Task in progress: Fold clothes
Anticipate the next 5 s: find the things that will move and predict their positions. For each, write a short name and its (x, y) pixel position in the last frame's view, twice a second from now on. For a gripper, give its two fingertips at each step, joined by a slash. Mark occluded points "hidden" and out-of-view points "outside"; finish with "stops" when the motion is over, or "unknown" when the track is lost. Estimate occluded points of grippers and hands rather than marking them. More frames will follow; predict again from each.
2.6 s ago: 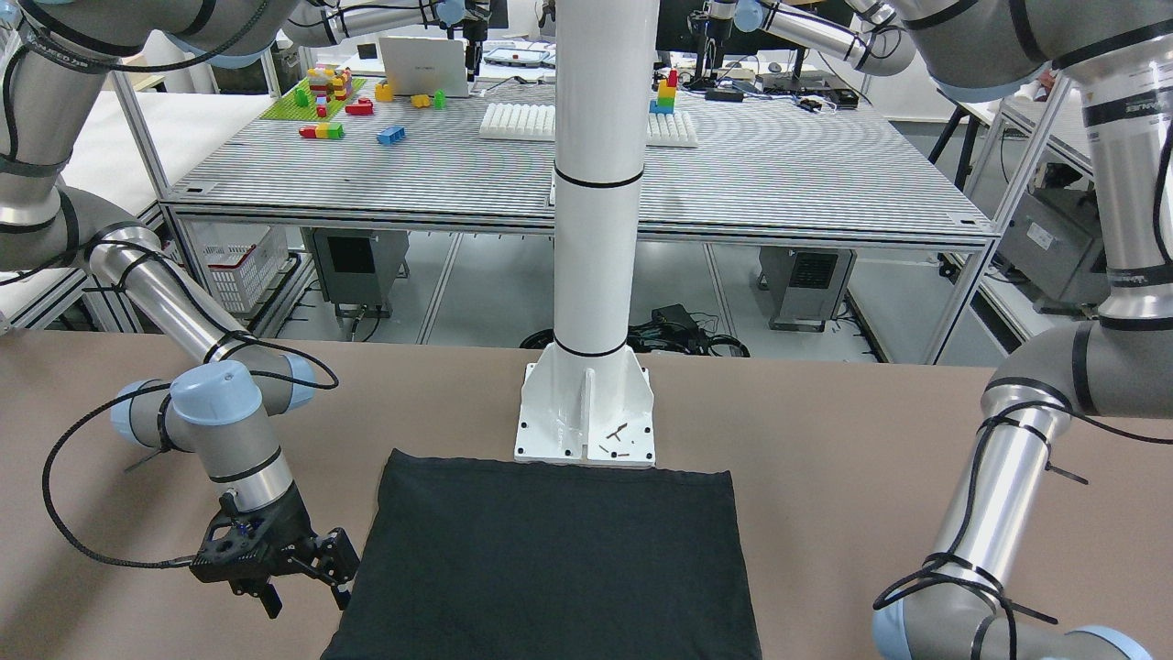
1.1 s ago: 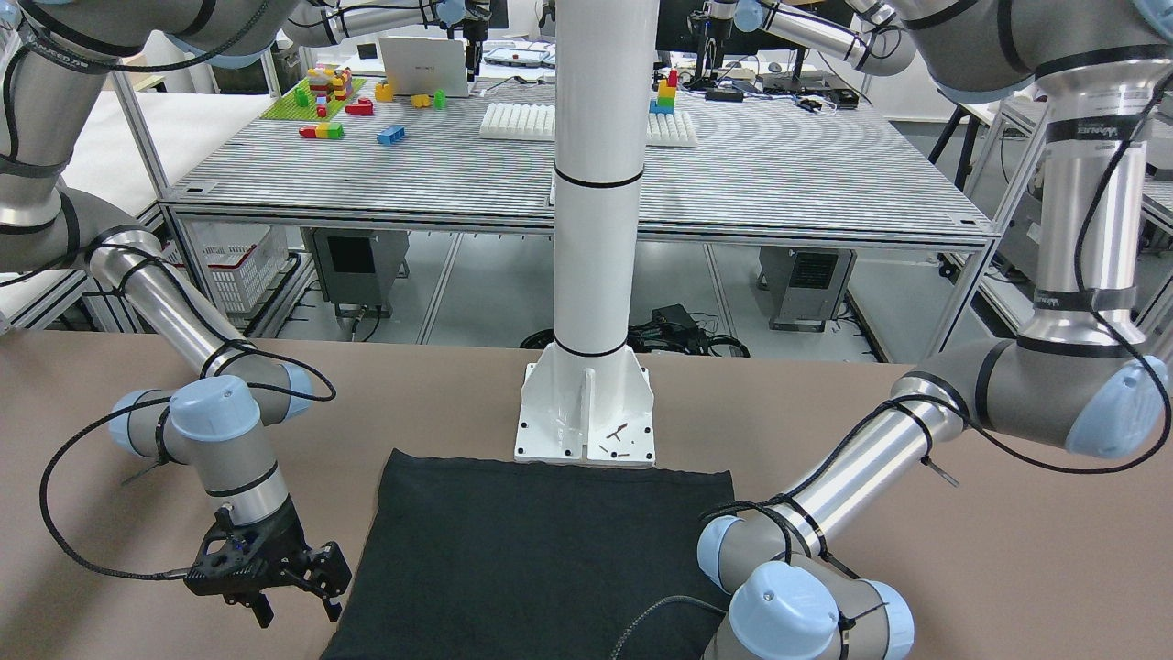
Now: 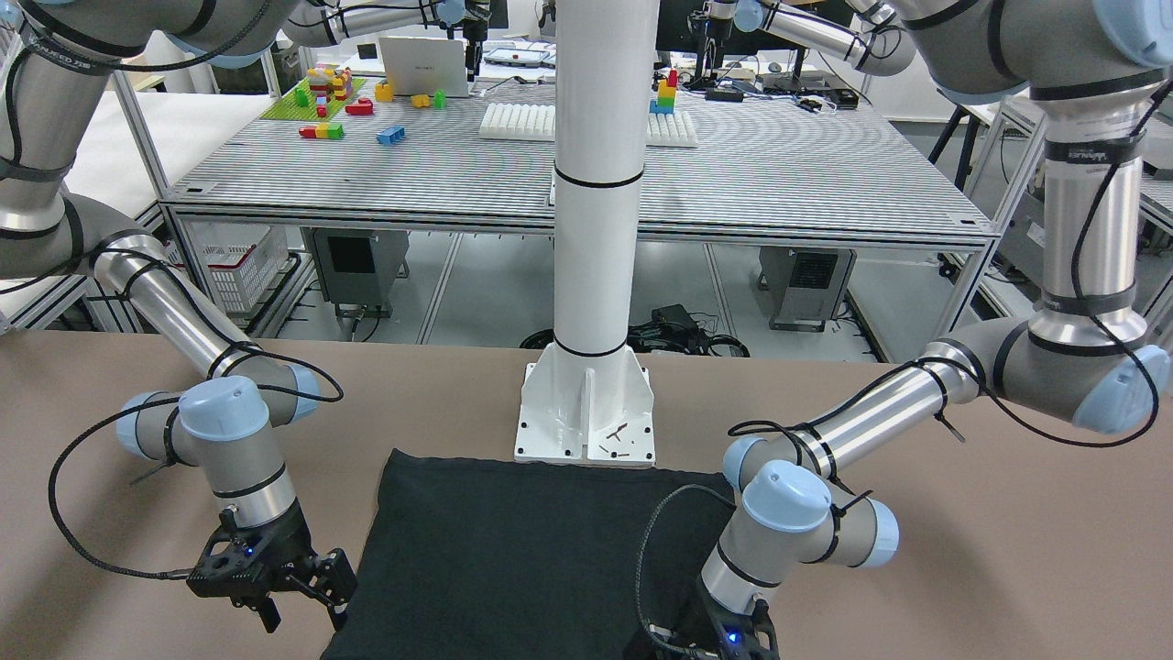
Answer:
left gripper: (271, 631)/(341, 627) (269, 626)/(338, 627) (305, 580)/(362, 583) (341, 517)/(387, 524) (377, 451)/(412, 462) (389, 444)/(412, 450) (400, 438)/(411, 440) stops
right gripper: outside outside (669, 568)/(728, 577) (671, 542)/(729, 553) (674, 512)/(731, 525) (680, 506)/(734, 519) (687, 501)/(736, 514) (696, 494)/(738, 504) (707, 485)/(739, 492) (718, 477)/(740, 480) (723, 473)/(737, 474)

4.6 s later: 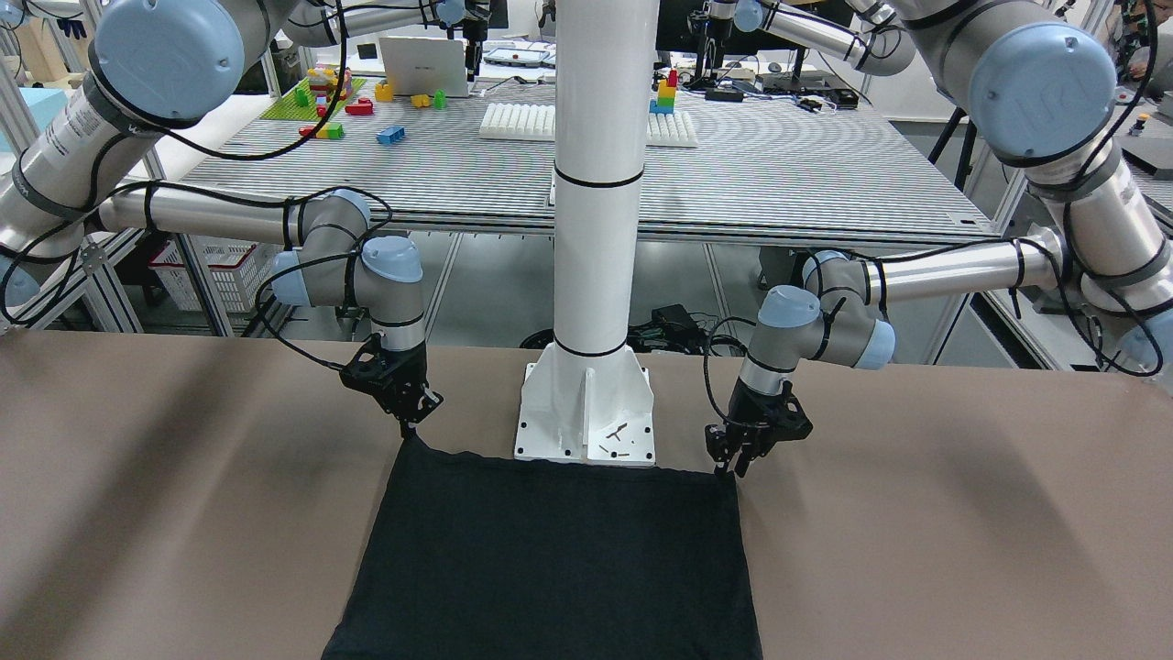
black garment: (550, 563) (550, 563) (550, 564) (549, 579) (549, 594) (548, 609) (539, 621) (543, 634) (546, 646) stops
left gripper: (405, 436)/(411, 436) (405, 436)/(411, 436) (402, 440)/(408, 440) (375, 478)/(381, 478) (348, 516)/(354, 516) (319, 555)/(326, 555) (238, 596)/(247, 596) outside outside outside outside
right gripper: (720, 475)/(740, 477) (723, 473)/(736, 474) (727, 474)/(733, 474) (742, 505)/(748, 506) (756, 536)/(763, 537) (770, 567)/(778, 569) (801, 581)/(810, 583) outside outside outside outside

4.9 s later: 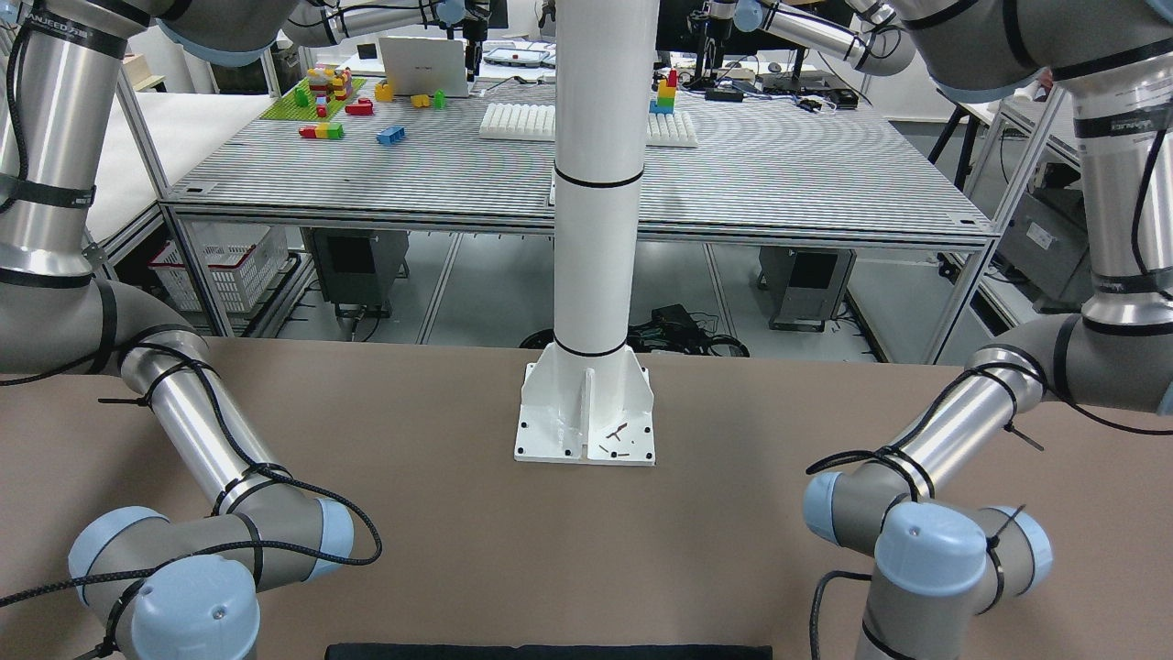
black garment: (548, 653) (534, 655) (522, 656) (522, 656) (522, 656) (522, 656) (514, 655) (486, 652) (472, 628) (465, 593) (466, 581)
left gripper: outside outside outside outside (323, 656)/(354, 658) outside outside (326, 640)/(335, 638) (355, 571)/(364, 568) (400, 466)/(407, 461) (422, 441)/(430, 433)

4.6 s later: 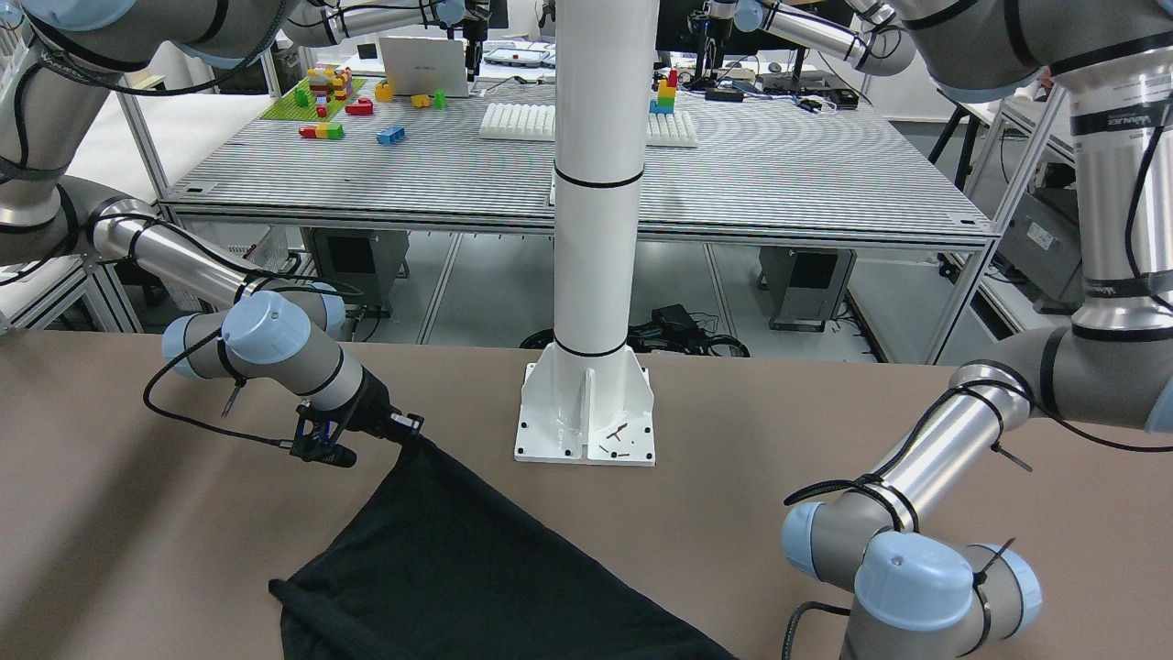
black garment: (464, 585) (467, 580) (471, 575) (473, 572) (473, 572) (478, 573) (500, 578) (521, 582) (537, 588) (544, 594) (546, 597)
left gripper: (411, 440)/(418, 434) (426, 441)/(434, 433) (441, 441)/(450, 432) (439, 451)/(457, 442) (408, 474)/(449, 472) (406, 479)/(449, 478) (402, 490)/(449, 491) (398, 501)/(449, 504) (395, 511)/(449, 515) (393, 519)/(447, 522) (396, 526)/(452, 531)

